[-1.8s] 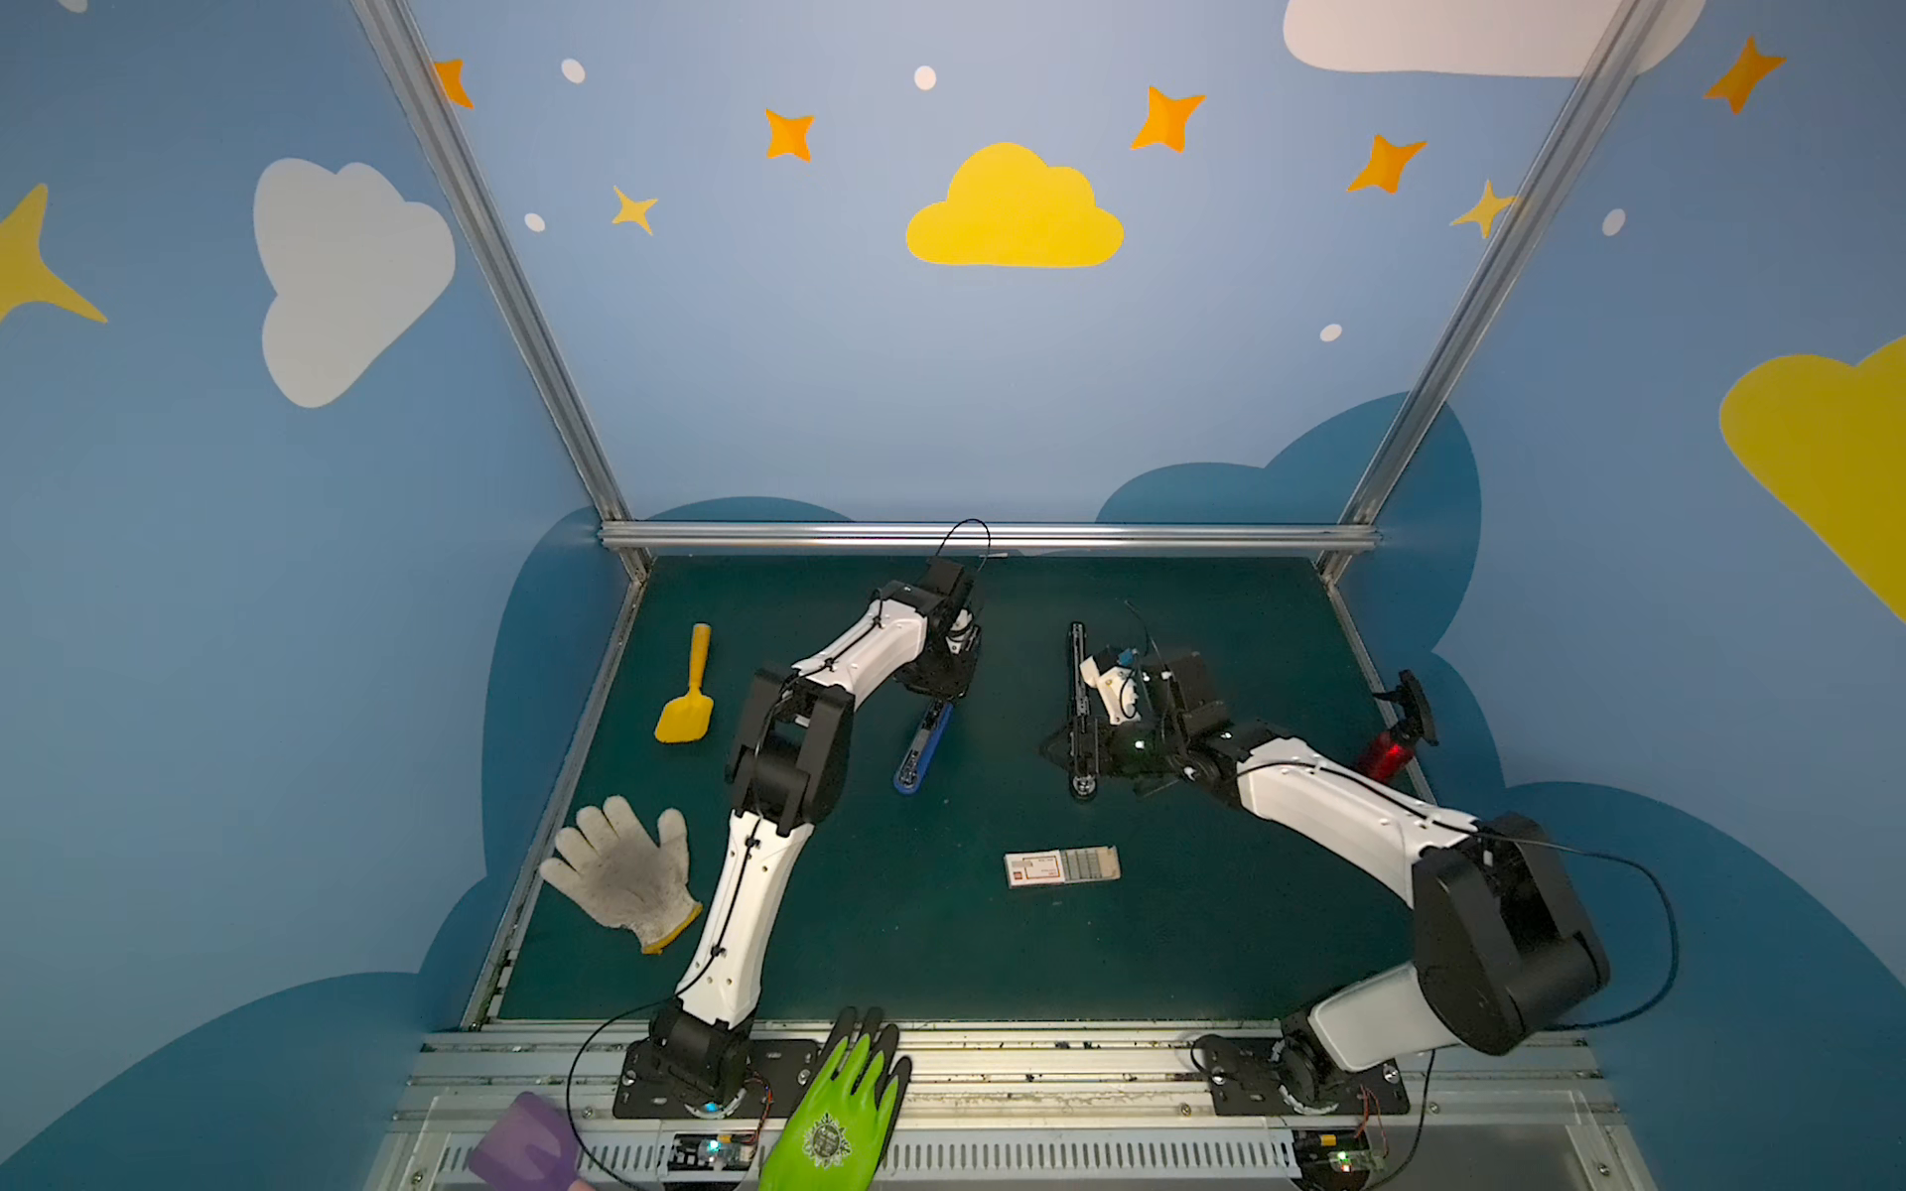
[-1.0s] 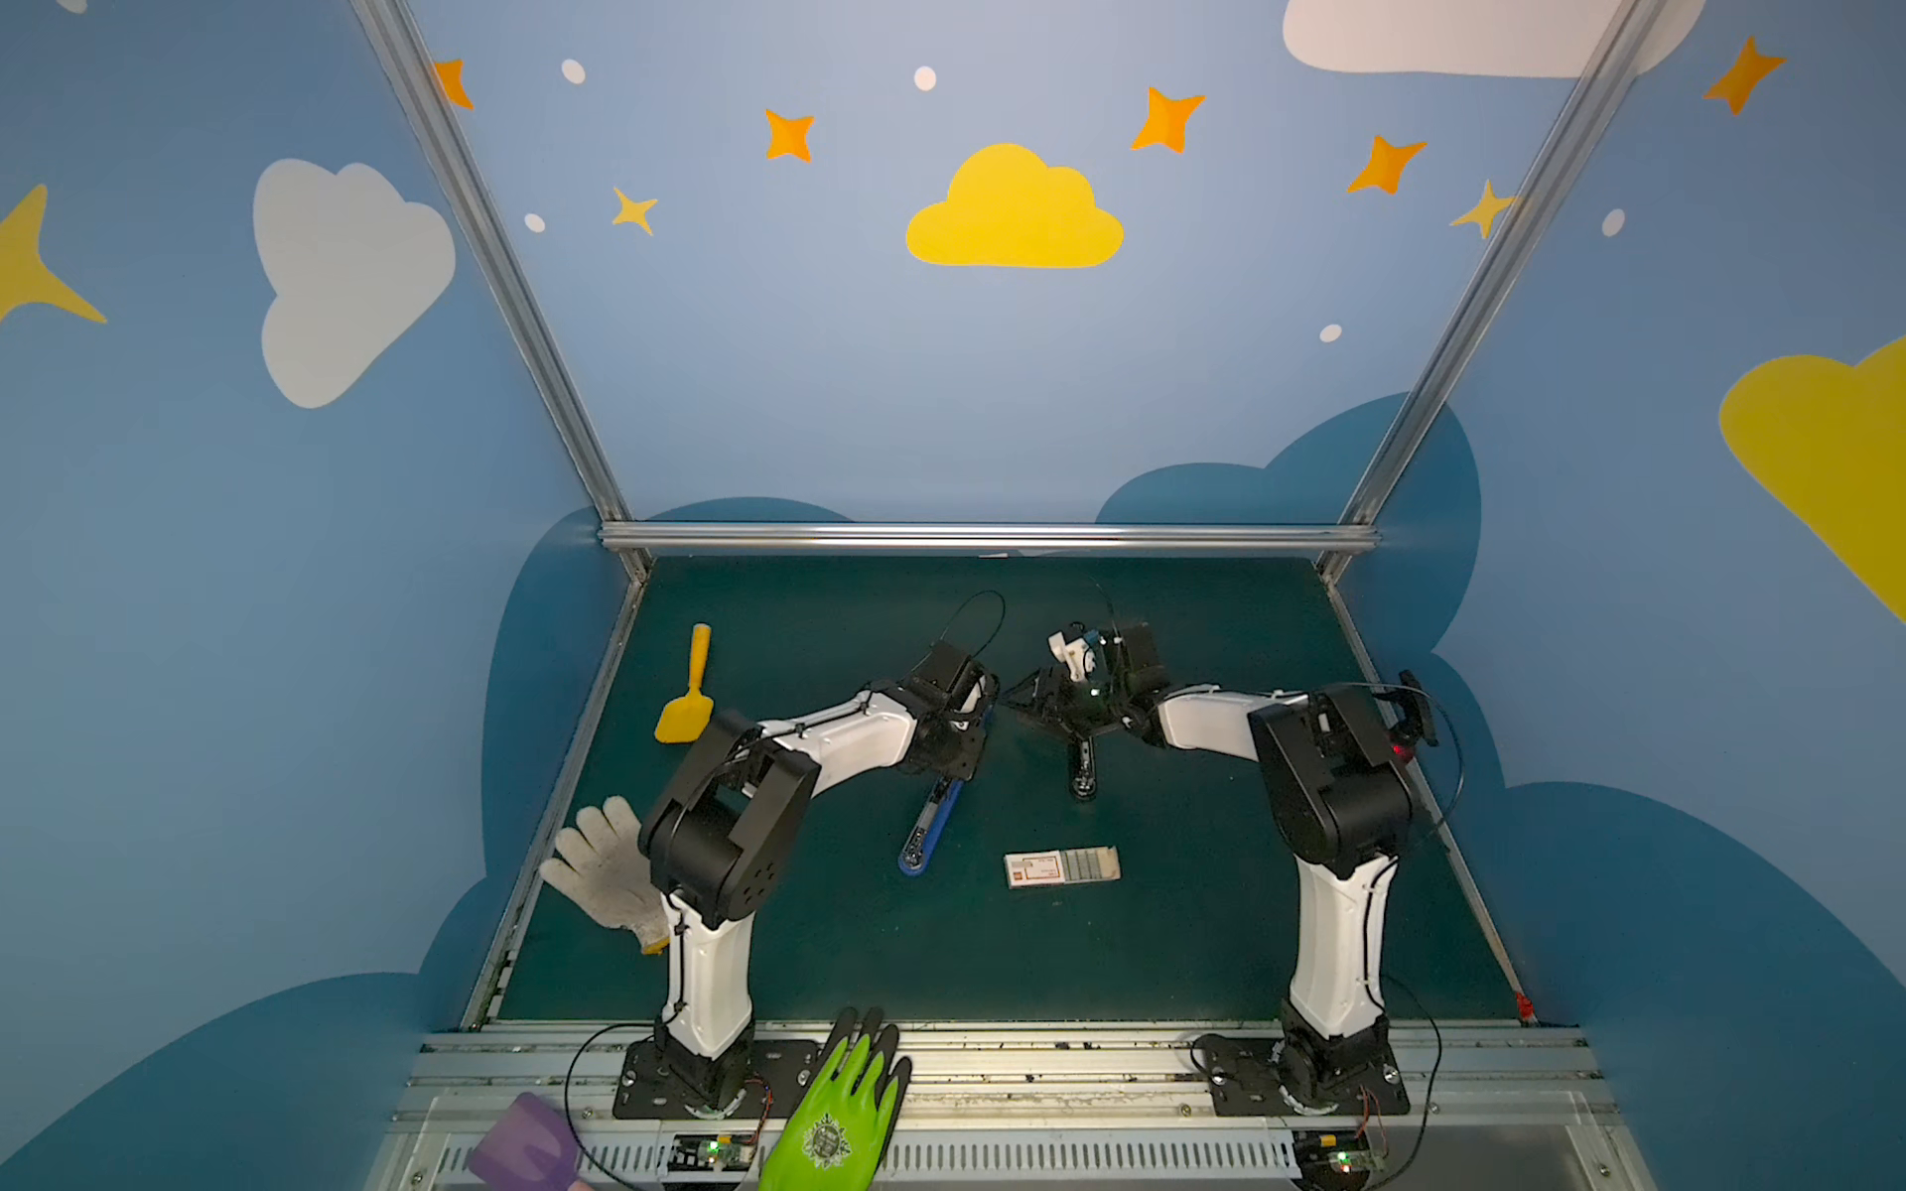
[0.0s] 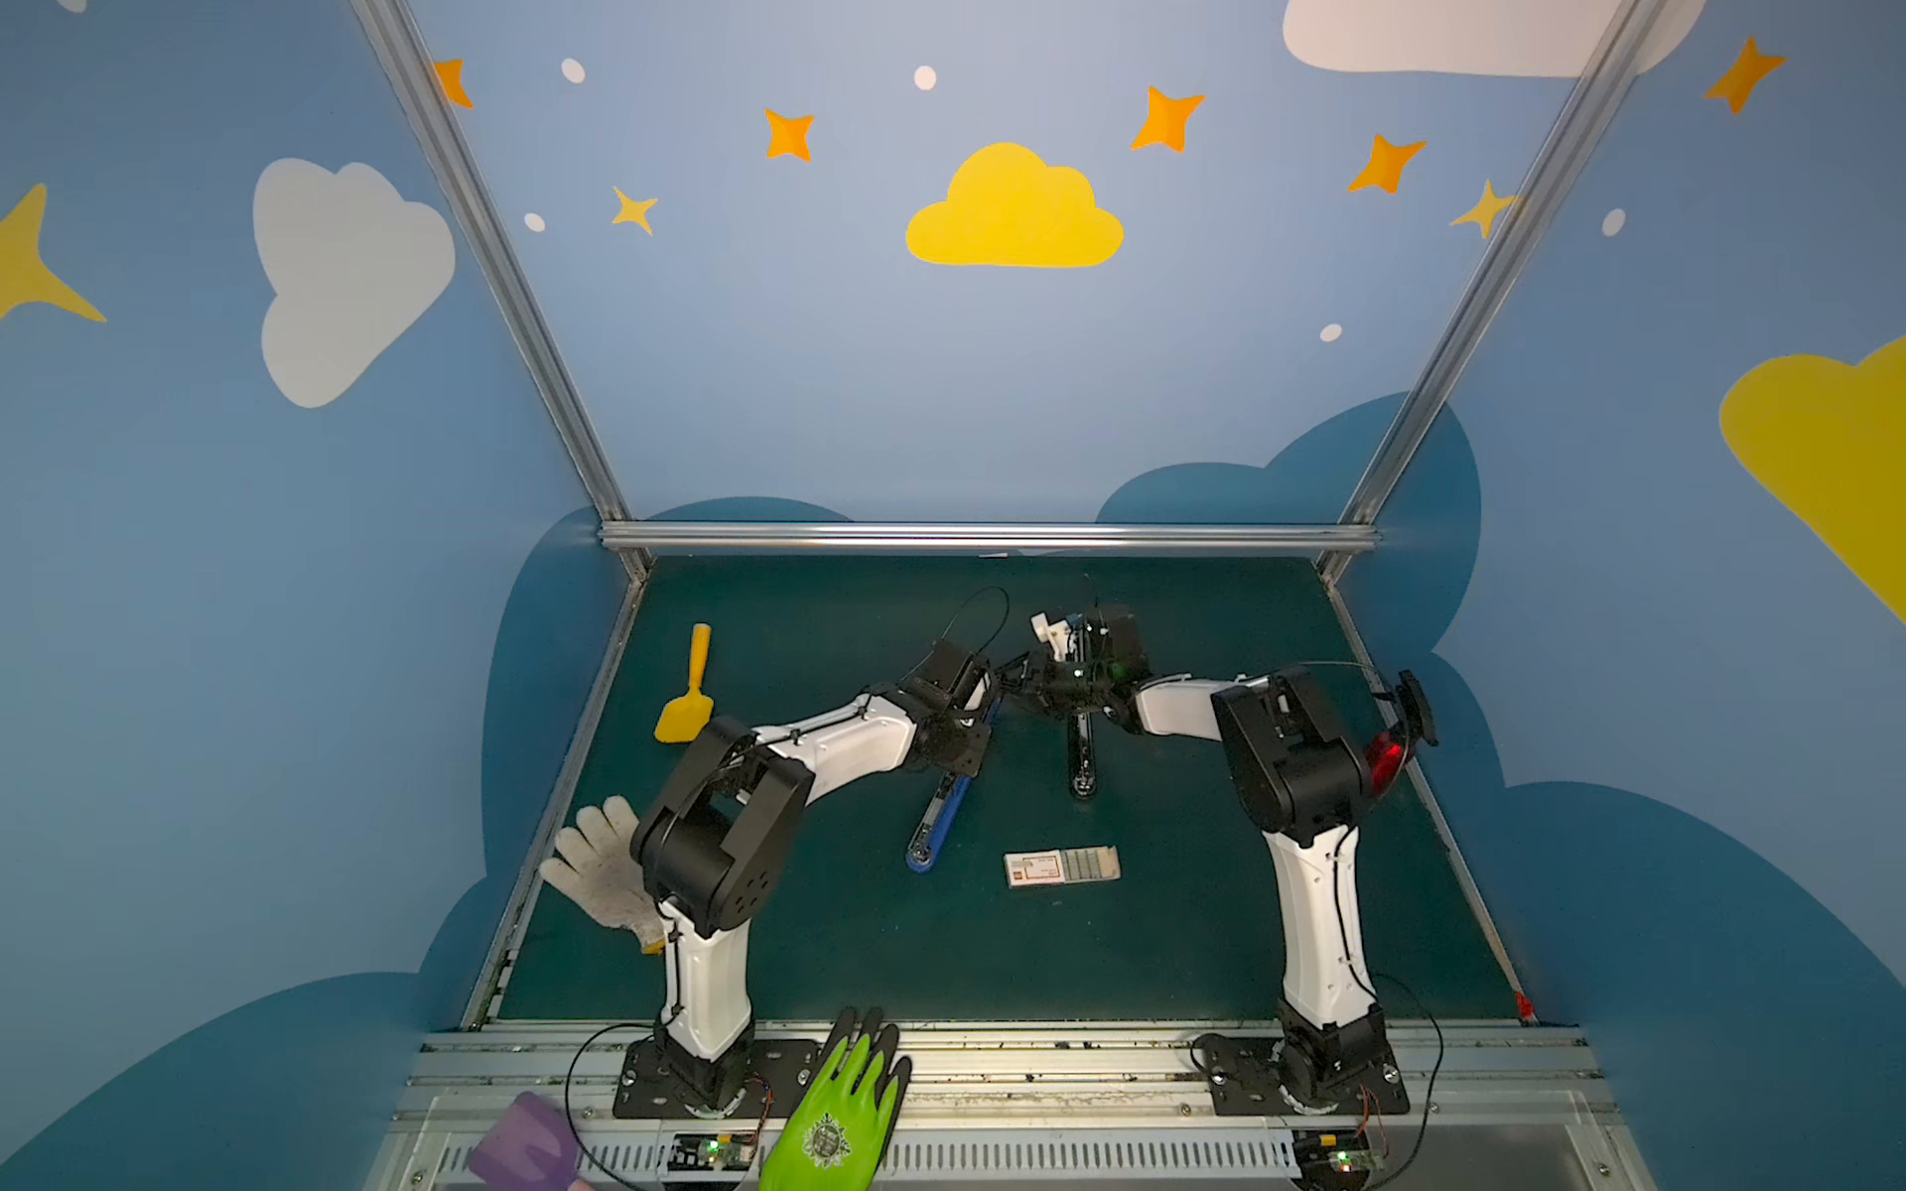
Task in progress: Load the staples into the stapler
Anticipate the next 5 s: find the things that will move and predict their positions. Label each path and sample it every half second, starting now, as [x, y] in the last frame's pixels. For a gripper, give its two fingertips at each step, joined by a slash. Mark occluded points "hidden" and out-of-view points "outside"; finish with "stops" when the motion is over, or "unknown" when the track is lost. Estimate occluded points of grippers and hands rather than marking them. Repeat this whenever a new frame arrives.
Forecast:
left gripper: [953, 768]/[974, 774] [923, 798]/[953, 807] [890, 834]/[914, 846] [896, 816]/[917, 831] [902, 819]/[920, 834] [905, 828]/[923, 840] [904, 833]/[922, 845] [900, 837]/[918, 849] stops
right gripper: [998, 670]/[998, 688] [1007, 664]/[1010, 679] [1007, 664]/[1010, 679] [1007, 664]/[1010, 679] [1004, 661]/[1007, 676] [1001, 658]/[1004, 673] [986, 660]/[989, 675] [967, 663]/[970, 678] [952, 678]/[957, 692] [938, 694]/[946, 706] [925, 707]/[934, 719]

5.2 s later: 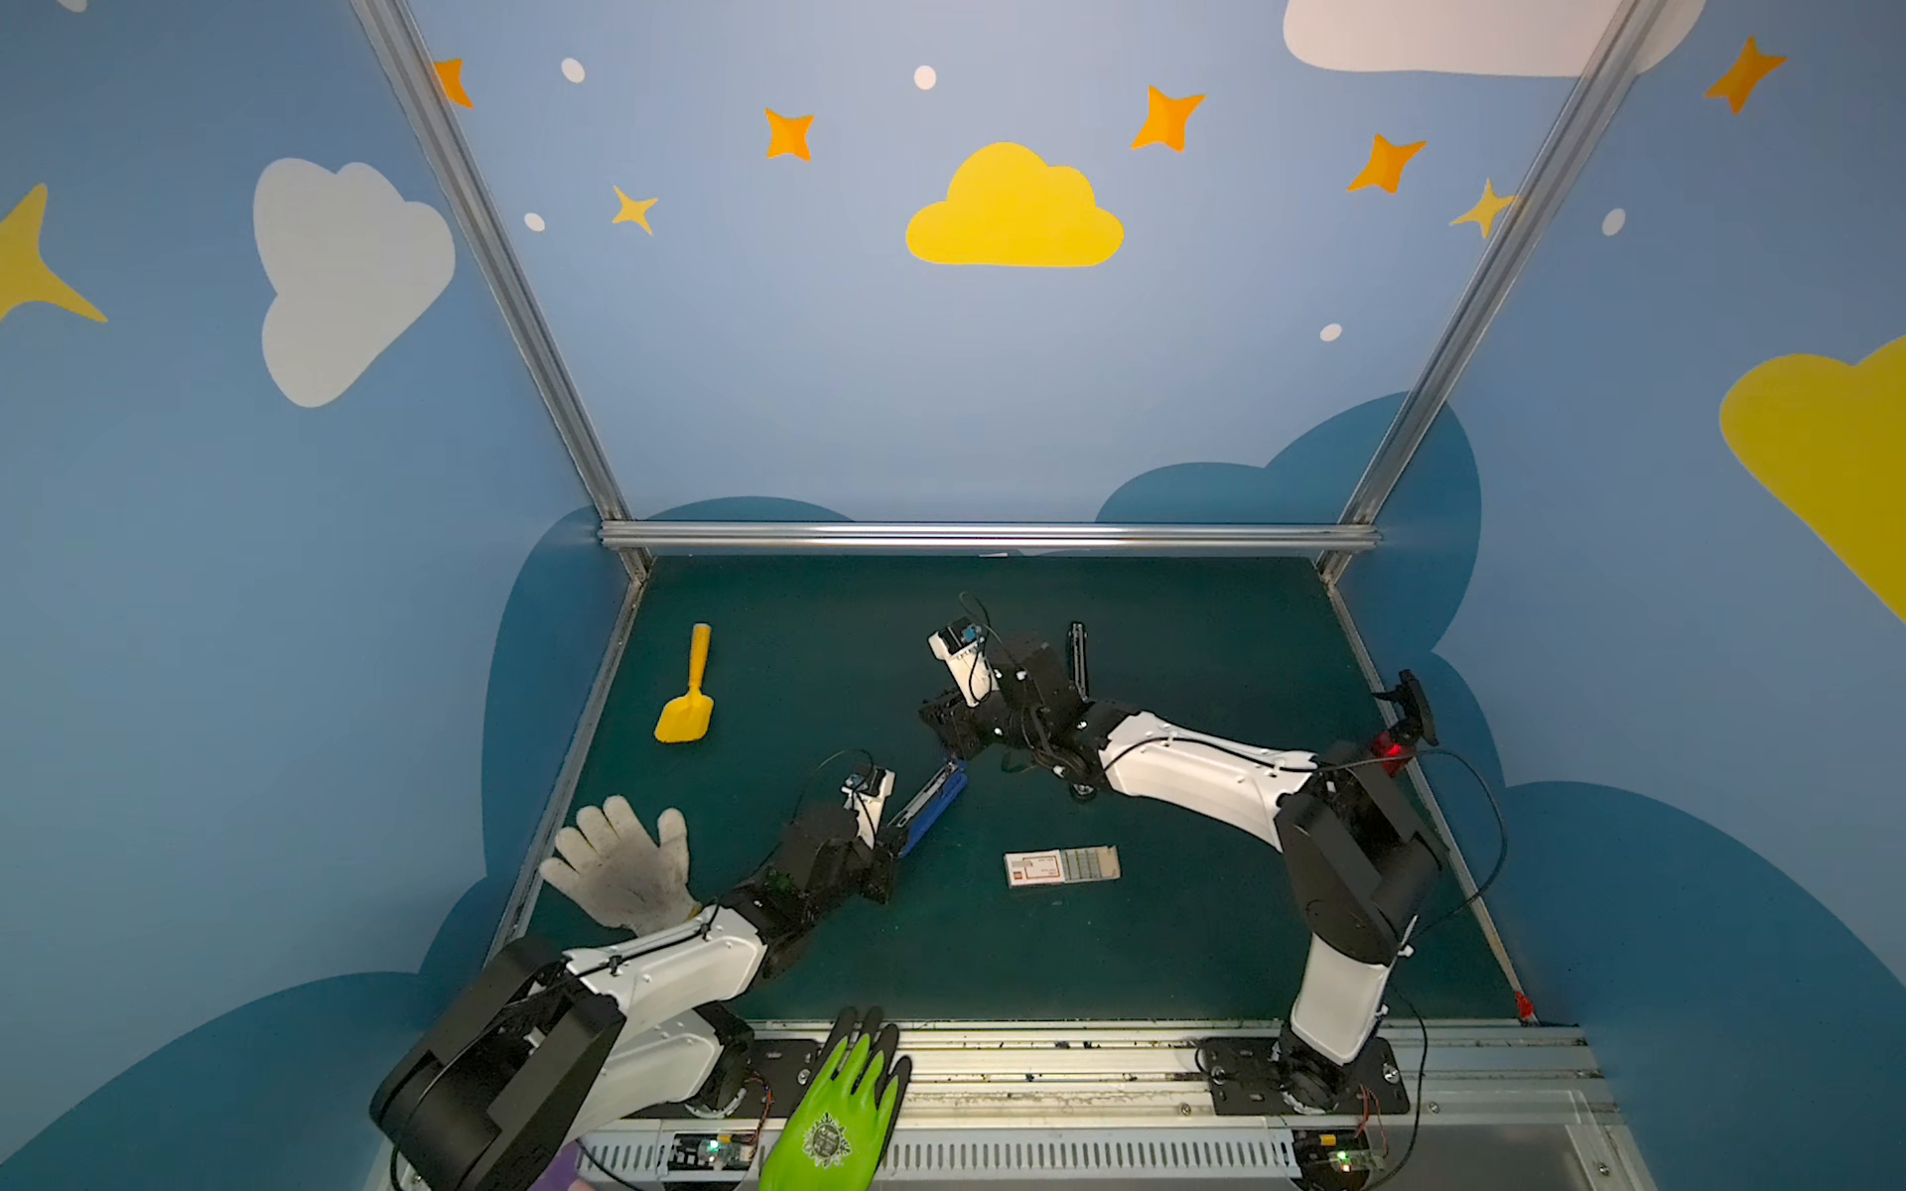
blue stapler: [929, 795] [926, 798] [926, 801] [923, 804] [922, 802] [933, 744] [935, 734] [932, 744] stops
left gripper: [885, 834]/[902, 846] [885, 831]/[902, 843] [885, 828]/[902, 840] [885, 828]/[902, 840] [888, 821]/[906, 833] [910, 772]/[930, 781] [909, 778]/[933, 787] [911, 768]/[943, 775] stops
right gripper: [920, 712]/[929, 724] [914, 721]/[923, 732] [907, 732]/[916, 744] [900, 752]/[909, 764] [904, 780]/[912, 793] [1007, 758]/[1008, 775] [1035, 758]/[1035, 776] [1035, 765]/[1035, 782] [1036, 771]/[1036, 789] stops

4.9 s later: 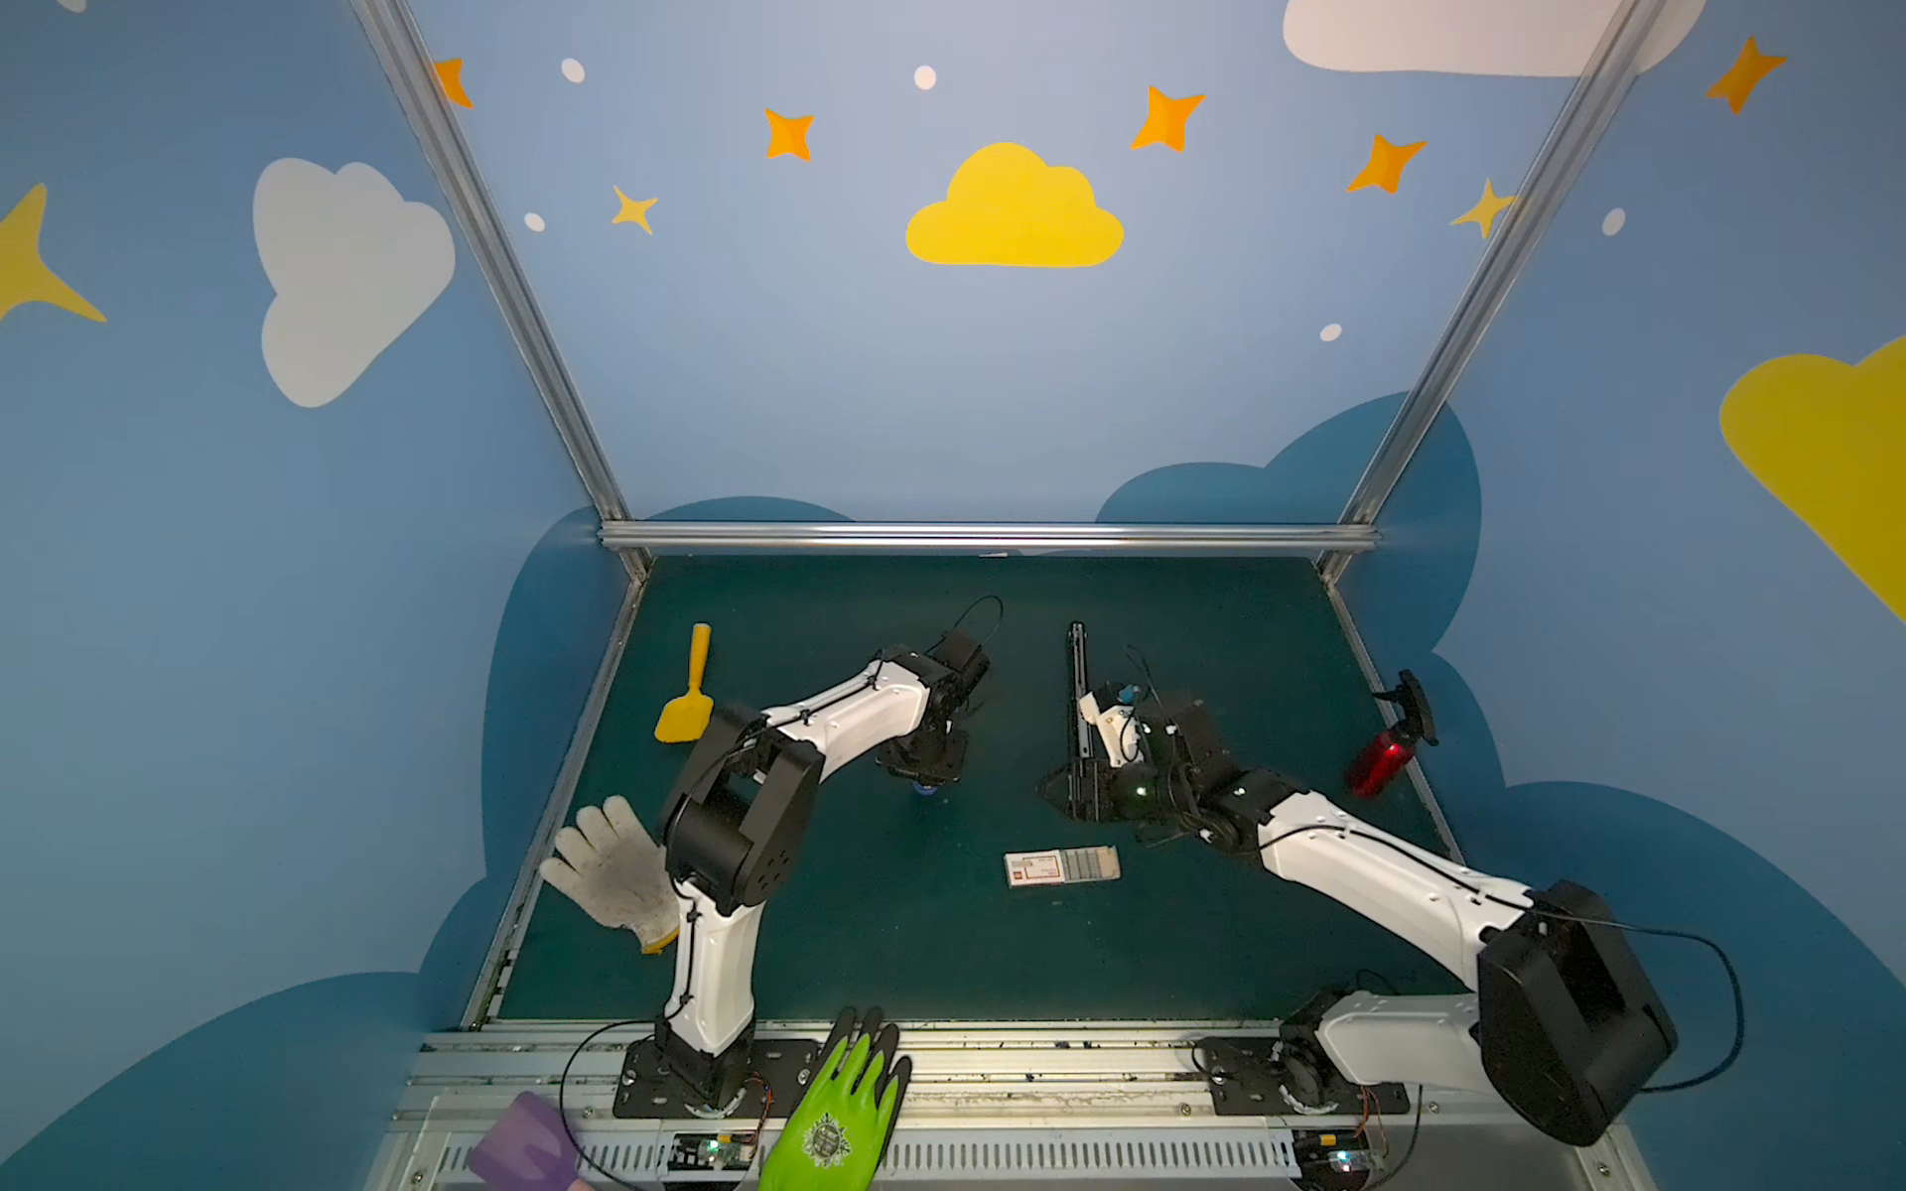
blue stapler: [932, 753] [893, 725] [861, 702] stops
black stapler: [1081, 709] [1081, 709] [1081, 709] [1081, 709] [1081, 709] [1081, 709] [1081, 709] [1045, 718] [1018, 735] stops
left gripper: [917, 765]/[944, 771] [878, 740]/[904, 745] [845, 724]/[874, 727] [840, 741]/[878, 747] [905, 831]/[932, 837] [914, 828]/[941, 834] [911, 828]/[938, 834] [905, 834]/[932, 840] [901, 832]/[928, 838] [917, 834]/[944, 837] [955, 823]/[984, 828]
right gripper: [1042, 780]/[1042, 798] [1047, 783]/[1047, 801] [1055, 786]/[1055, 803] [1072, 783]/[1072, 801] [1102, 750]/[1108, 774] [1090, 718]/[1123, 727] [1072, 718]/[1096, 721] [1033, 724]/[1054, 727] [1008, 741]/[1029, 746] [1054, 753]/[1084, 762] [1089, 799]/[1114, 807]

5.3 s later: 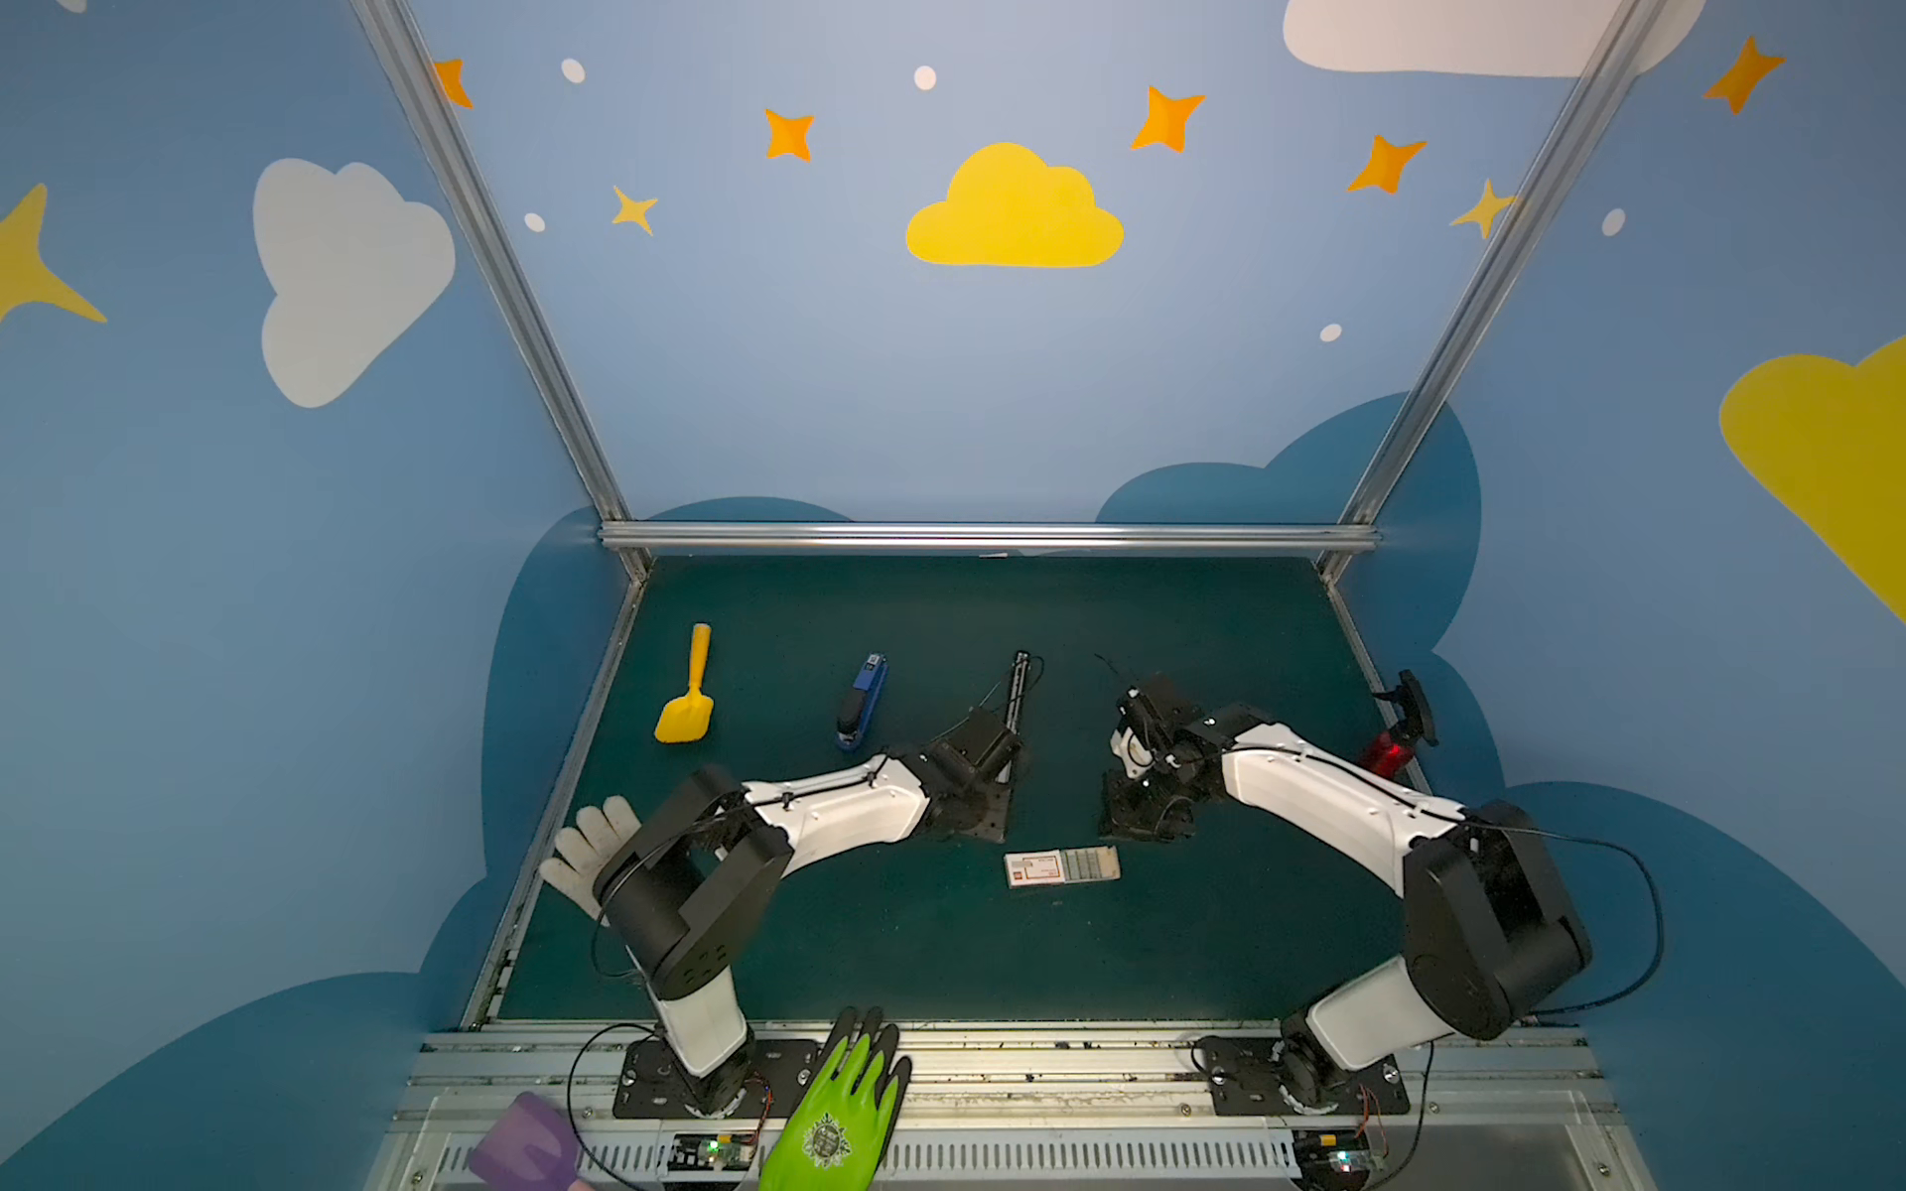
silver staple strip: [1102, 863] [1102, 863] [1102, 863] [1102, 863] [1097, 857] [1062, 808] [1028, 759] [1021, 766] stops
left gripper: [980, 816]/[1010, 822] [965, 816]/[991, 825] [953, 816]/[977, 828] [953, 816]/[977, 828] [956, 811]/[978, 824] [977, 778]/[988, 795] [998, 744]/[998, 765] [1009, 746]/[1009, 762] stops
right gripper: [1102, 828]/[1123, 834] [1099, 844]/[1116, 849] [1094, 860]/[1109, 863] [1093, 863]/[1105, 866] [1092, 857]/[1100, 861] [1063, 805]/[1067, 816] [1033, 753]/[1033, 771] [1027, 761]/[1027, 778] stops

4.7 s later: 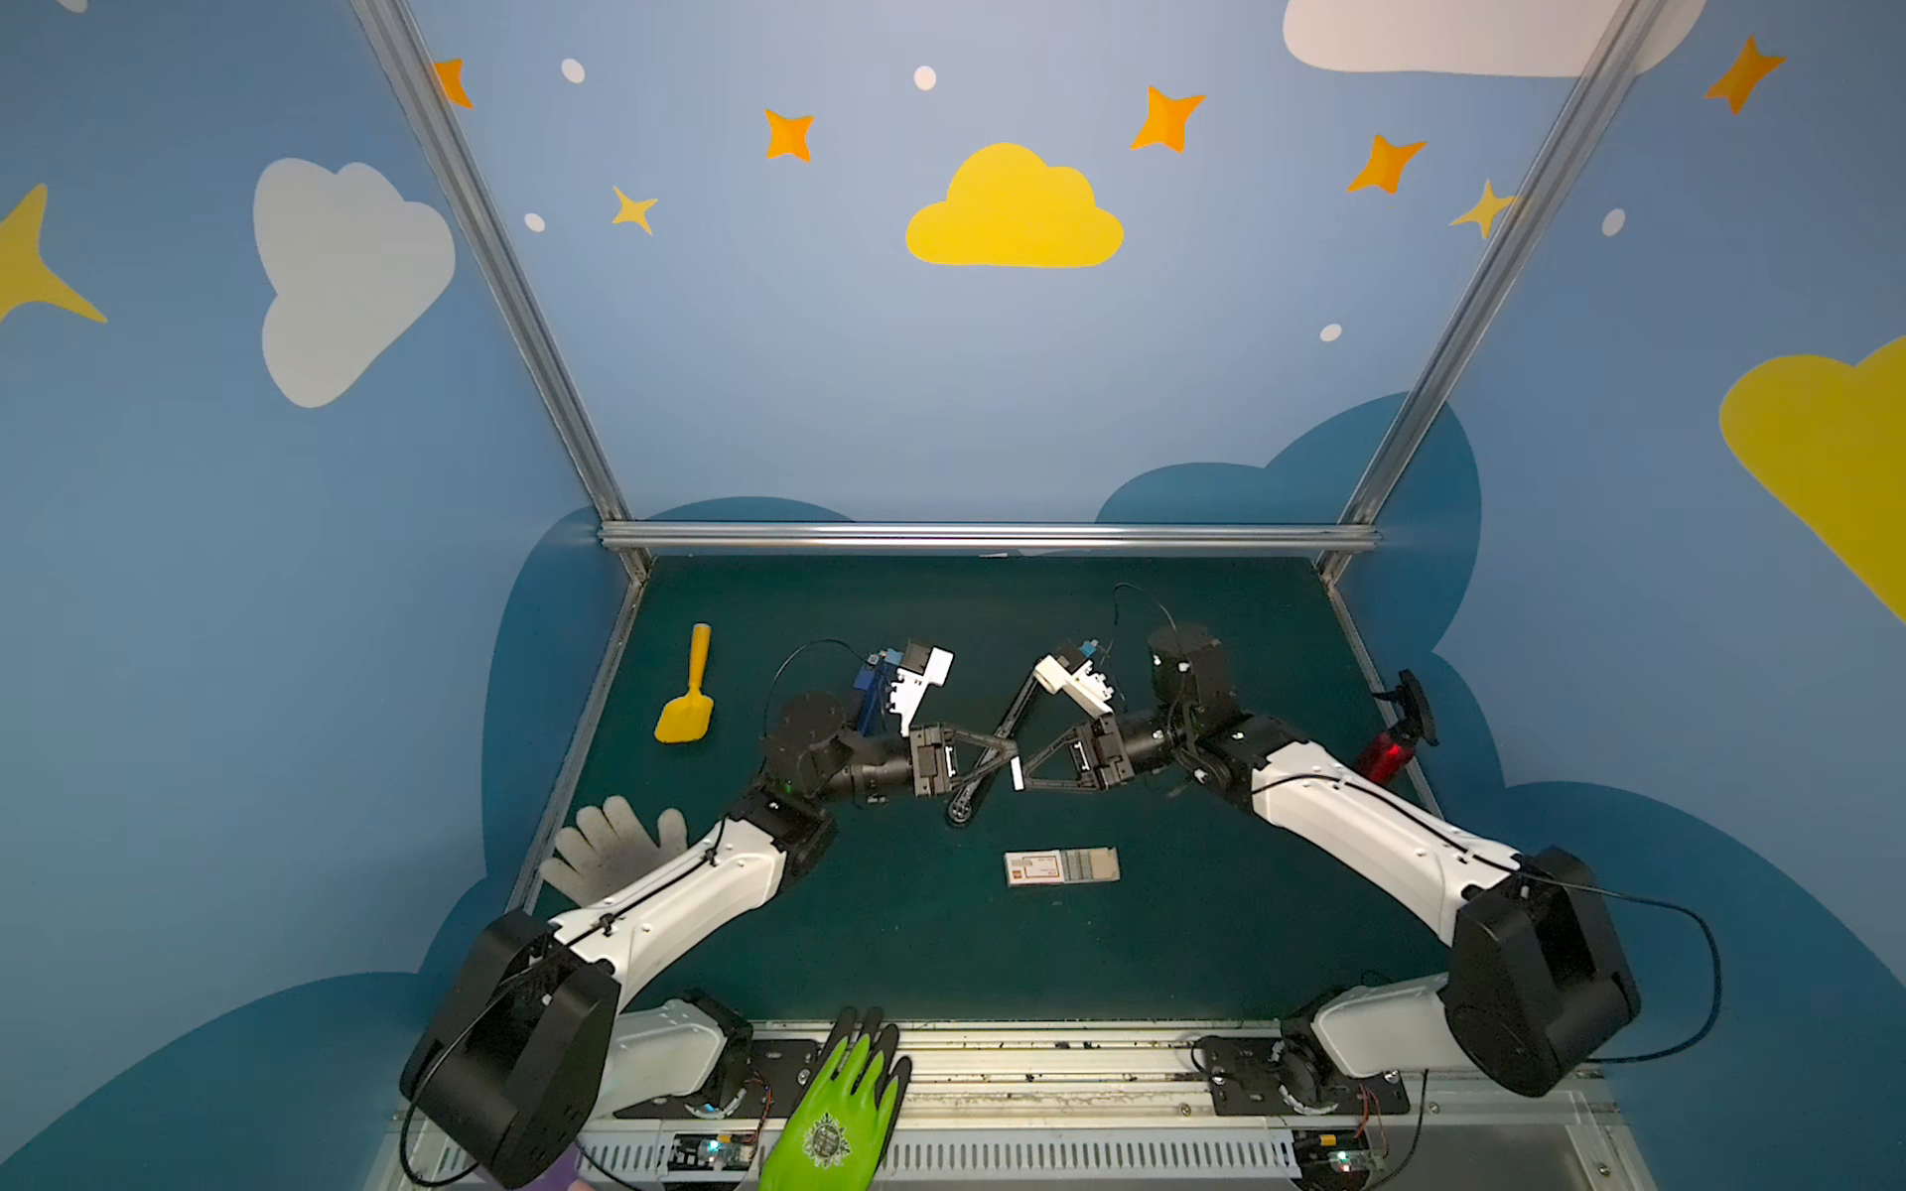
silver staple strip: [1019, 774] [1019, 774] [990, 753] [971, 741] hidden hidden hidden hidden hidden hidden hidden
left gripper: [1016, 750]/[1016, 759] [1021, 750]/[1021, 759] [993, 736]/[993, 745] [981, 726]/[979, 734] [1000, 721]/[1007, 725] [1005, 721]/[1014, 724] [1007, 721]/[1016, 724] [1004, 727]/[1013, 730] stops
right gripper: [1021, 768]/[1021, 786] [1028, 762]/[1028, 786] [1067, 755]/[1067, 775] [1079, 773]/[1079, 788] stops

